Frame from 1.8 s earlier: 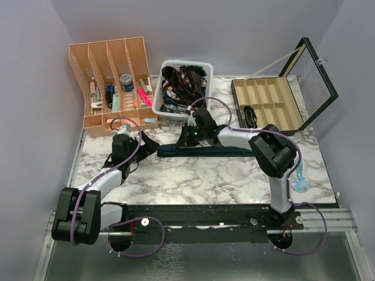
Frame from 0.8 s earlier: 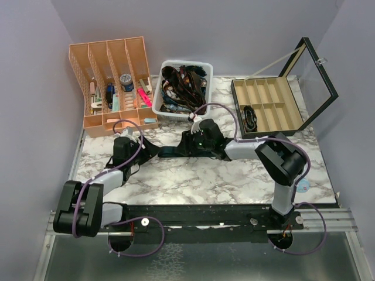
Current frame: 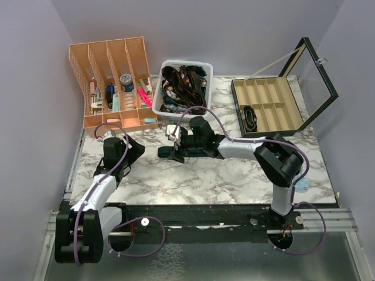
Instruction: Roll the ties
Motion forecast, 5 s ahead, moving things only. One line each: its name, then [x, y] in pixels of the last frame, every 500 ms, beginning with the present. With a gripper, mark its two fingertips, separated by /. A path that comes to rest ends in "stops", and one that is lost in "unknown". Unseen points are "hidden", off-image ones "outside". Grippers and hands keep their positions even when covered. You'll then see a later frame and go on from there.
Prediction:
robot's left gripper: [132, 156]/[143, 146] [131, 157]/[142, 147] [129, 157]/[140, 147] [129, 158]/[140, 148] [130, 158]/[140, 148] [126, 154]/[138, 143] [134, 155]/[145, 146] [139, 153]/[149, 145] [151, 156]/[161, 150] [157, 155]/[166, 149] [159, 152]/[167, 148]
robot's right gripper: [167, 157]/[169, 138] [163, 160]/[162, 142] [161, 161]/[160, 147] [160, 158]/[160, 151] [161, 163]/[160, 146] [161, 142]/[171, 127] [171, 149]/[181, 147] [173, 147]/[178, 146] [178, 149]/[181, 149] [182, 150]/[183, 150] [183, 150]/[184, 150]

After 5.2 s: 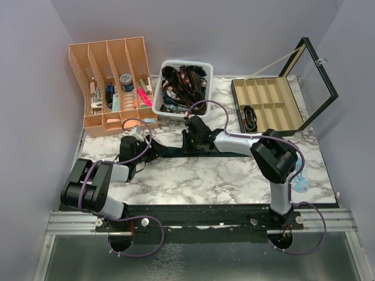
robot's left gripper: [161, 151]/[168, 148] [162, 152]/[170, 148] [164, 152]/[169, 150] [166, 151]/[166, 151] [160, 147]/[160, 147] [156, 149]/[156, 149] [155, 149]/[155, 149] [155, 147]/[155, 147] [157, 146]/[157, 146] [165, 146]/[165, 146] [173, 146]/[173, 146]
robot's right gripper: [183, 150]/[184, 150] [183, 150]/[184, 150] [183, 150]/[184, 150] [181, 152]/[184, 151] [176, 147]/[179, 146] [169, 148]/[170, 147] [168, 155]/[168, 154] [165, 156]/[166, 155] [181, 143]/[182, 143] [187, 148]/[187, 148] [194, 149]/[195, 149]

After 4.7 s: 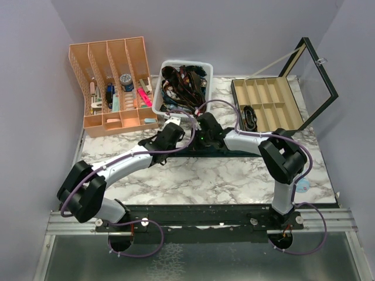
robot's left gripper: [168, 148]/[168, 148] [177, 147]/[178, 148] [177, 149]/[187, 151] [168, 134]/[186, 136] [150, 149]/[166, 145] [153, 148]/[167, 143] [154, 148]/[168, 143] [156, 149]/[169, 144] [151, 148]/[164, 142] [137, 152]/[150, 143] [135, 153]/[147, 144]
robot's right gripper: [188, 149]/[188, 149] [196, 142]/[197, 142] [200, 141]/[202, 141] [191, 141]/[200, 142] [181, 145]/[189, 146] [179, 149]/[187, 150] [181, 148]/[183, 149] [182, 149]/[185, 149] [183, 145]/[194, 141] [172, 156]/[174, 138] [170, 160]/[170, 142]

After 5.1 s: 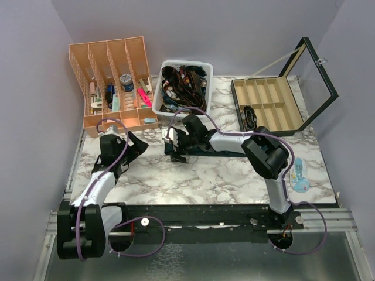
dark green tie: [231, 150] [231, 150] [231, 151] [218, 155] [214, 156] stops
robot's left gripper: [135, 153]/[147, 144] [135, 154]/[147, 144] [134, 154]/[147, 144] [130, 154]/[143, 144] [130, 156]/[142, 145] [132, 163]/[144, 152] [133, 164]/[143, 153] [134, 165]/[144, 155] [137, 166]/[147, 157] [142, 165]/[151, 158] [146, 166]/[155, 160]
robot's right gripper: [171, 161]/[170, 143] [169, 157]/[168, 146] [167, 159]/[166, 152] [150, 176]/[149, 167] [154, 175]/[153, 155] [165, 150]/[176, 143] [169, 154]/[178, 153] [166, 152]/[175, 152] [166, 160]/[172, 160] [168, 161]/[173, 161] [169, 162]/[173, 161]

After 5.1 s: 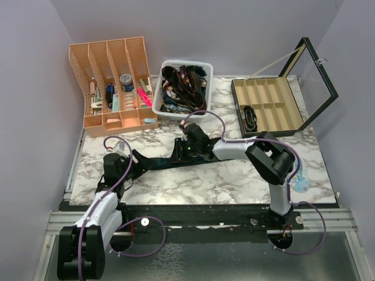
dark green tie: [214, 156] [214, 156] [214, 156] [214, 156] [216, 155] [218, 154] [221, 154] [226, 153] [230, 153] [234, 152] [235, 152]
robot's left gripper: [147, 166]/[155, 161] [150, 165]/[156, 161] [152, 164]/[157, 161] [156, 162]/[156, 162] [157, 155]/[157, 155] [159, 154]/[160, 154] [167, 153]/[167, 153] [179, 151]/[180, 152] [187, 150]/[188, 150] [197, 150]/[198, 150] [201, 151]/[203, 151]
robot's right gripper: [170, 161]/[173, 161] [170, 161]/[173, 161] [170, 161]/[173, 161] [170, 161]/[173, 161] [169, 159]/[174, 159] [178, 152]/[182, 152] [190, 152]/[194, 152] [202, 150]/[206, 150] [204, 153]/[207, 154] [204, 153]/[207, 154] [213, 143]/[218, 144]

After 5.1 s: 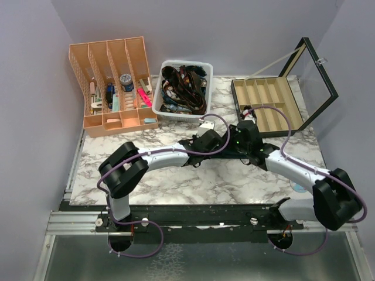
dark green tie: [236, 152] [237, 152] [236, 152] [236, 152] [236, 152] [236, 152] [235, 152] [233, 152] [225, 154] [214, 156] [206, 157]
robot's left gripper: [202, 151]/[204, 151] [206, 151]/[214, 153] [205, 140]/[221, 143] [181, 150]/[195, 149] [185, 147]/[198, 147] [190, 151]/[202, 151] [196, 152]/[202, 151] [198, 151]/[199, 151] [185, 157]/[186, 157] [167, 161]/[168, 161] [158, 162]/[168, 160]
robot's right gripper: [219, 141]/[224, 143] [231, 147]/[237, 149] [217, 147]/[226, 149] [209, 148]/[216, 149] [211, 149]/[215, 150] [212, 150]/[216, 151] [213, 151]/[216, 151] [210, 151]/[214, 152] [198, 153]/[205, 153] [190, 157]/[199, 155] [189, 162]/[196, 149]

